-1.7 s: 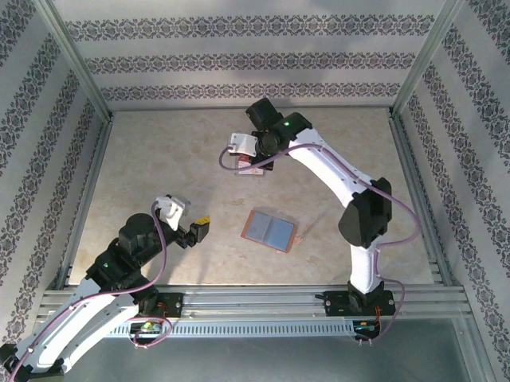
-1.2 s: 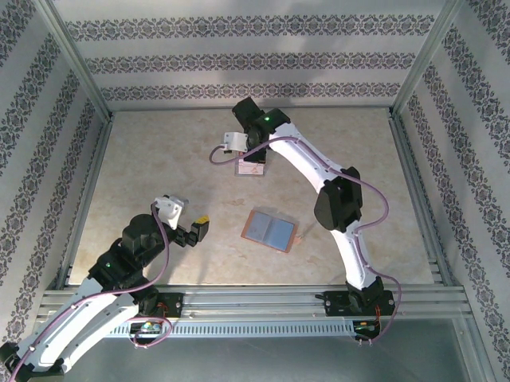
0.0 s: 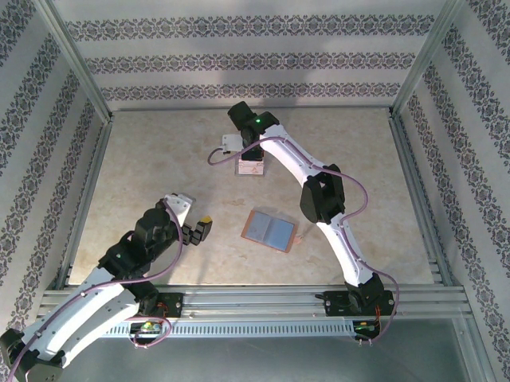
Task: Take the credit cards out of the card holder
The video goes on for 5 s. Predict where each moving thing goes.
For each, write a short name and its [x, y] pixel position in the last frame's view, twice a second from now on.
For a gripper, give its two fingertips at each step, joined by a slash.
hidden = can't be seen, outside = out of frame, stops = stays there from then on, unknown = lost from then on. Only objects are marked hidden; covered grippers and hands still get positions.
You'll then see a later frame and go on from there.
robot's left gripper: [181, 203]/[208, 218] [182, 203]/[209, 219] [182, 204]/[209, 219] [182, 204]/[209, 219] [184, 204]/[210, 219] [193, 203]/[217, 214] [203, 212]/[223, 218] [226, 220]/[238, 221] [247, 225]/[258, 226] [253, 225]/[263, 225] [251, 226]/[262, 227]
robot's right gripper: [251, 151]/[251, 151] [251, 150]/[251, 150] [250, 150]/[250, 147] [251, 150]/[252, 145] [254, 138]/[257, 127] [274, 164]/[286, 149] [302, 192]/[330, 179] [302, 217]/[326, 215] [300, 231]/[319, 233] [298, 234]/[315, 236] [298, 235]/[311, 237]

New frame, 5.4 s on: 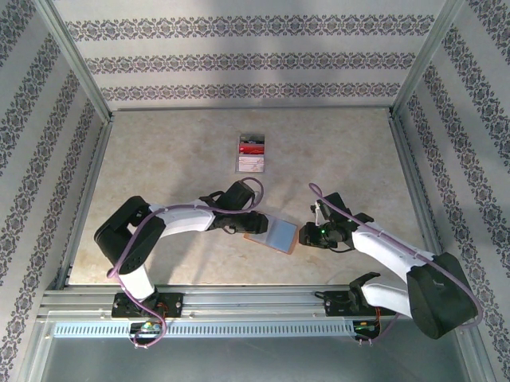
robot's left gripper: [255, 227]/[266, 228] [264, 229]/[274, 230] [275, 234]/[284, 236] [288, 236]/[297, 238] [292, 235]/[301, 237] [272, 216]/[281, 218] [241, 211]/[251, 212] [233, 212]/[241, 212] [249, 222]/[252, 222] [258, 222]/[261, 222] [257, 222]/[259, 222]
robot's right gripper: [301, 239]/[308, 240] [302, 240]/[306, 241] [302, 240]/[305, 240] [303, 239]/[305, 240] [304, 238]/[306, 238] [303, 231]/[313, 234] [314, 212]/[329, 217] [308, 210]/[318, 215] [284, 217]/[292, 221] [274, 223]/[281, 227] [272, 226]/[279, 229]

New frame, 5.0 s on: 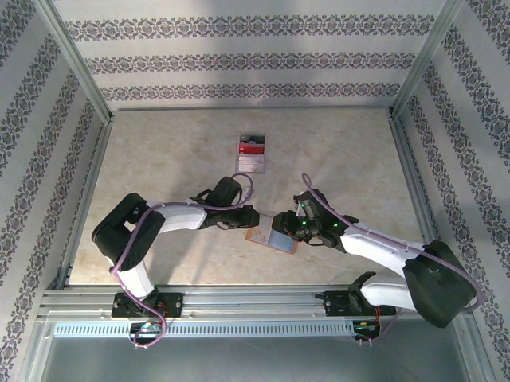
robot's right gripper: [272, 226]/[279, 229] [271, 229]/[277, 232] [269, 232]/[274, 234] stops

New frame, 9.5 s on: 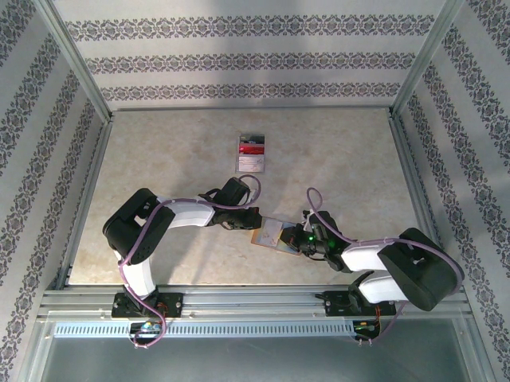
robot's left gripper: [260, 225]/[260, 225] [260, 225]/[260, 225] [260, 225]/[260, 225] [260, 225]/[260, 225] [262, 213]/[262, 213] [265, 227]/[265, 227] stops
robot's right gripper: [279, 236]/[279, 236] [276, 233]/[280, 237] [274, 232]/[278, 236] [280, 234]/[285, 238] [287, 236]/[290, 239] [287, 237]/[291, 240] [287, 237]/[293, 240] [285, 235]/[290, 238] [282, 234]/[286, 237] stops

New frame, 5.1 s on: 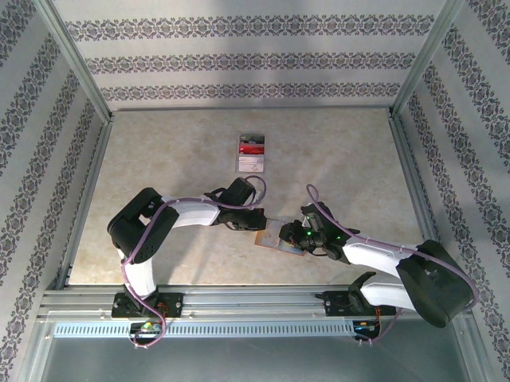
pale pink patterned card: [273, 234] [273, 234] [273, 234] [273, 234] [274, 234] [274, 235] [275, 235] [276, 235] [280, 229] [284, 216] [288, 203]
robot's left gripper: [265, 227]/[265, 227] [265, 227]/[265, 227] [265, 227]/[265, 227] [265, 227]/[265, 227] [264, 227]/[265, 227] [264, 227]/[265, 227] [264, 227]/[265, 227] [264, 227]/[265, 227] [264, 227]/[265, 227] [262, 215]/[268, 215] [235, 185]/[247, 195]
robot's right gripper: [279, 235]/[283, 237] [278, 233]/[282, 236] [278, 235]/[282, 237] [279, 235]/[282, 237] [282, 237]/[282, 237] [281, 236]/[286, 239] [279, 235]/[284, 239] [281, 237]/[283, 238] [288, 238]/[288, 238] [300, 233]/[300, 233] [294, 205]/[294, 205]

